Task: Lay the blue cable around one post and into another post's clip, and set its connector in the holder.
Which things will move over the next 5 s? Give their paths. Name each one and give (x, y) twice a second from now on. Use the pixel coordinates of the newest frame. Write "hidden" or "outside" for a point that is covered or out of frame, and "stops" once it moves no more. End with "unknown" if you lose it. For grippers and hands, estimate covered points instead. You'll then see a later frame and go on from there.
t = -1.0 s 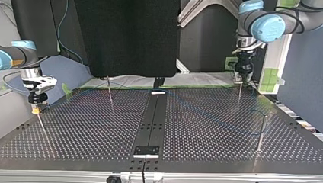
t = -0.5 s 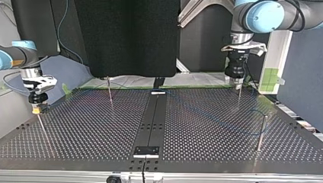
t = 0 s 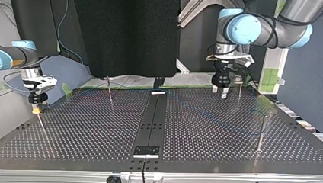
robot's left gripper: (219, 94) (199, 85) (182, 77) (171, 61) (174, 65) stops

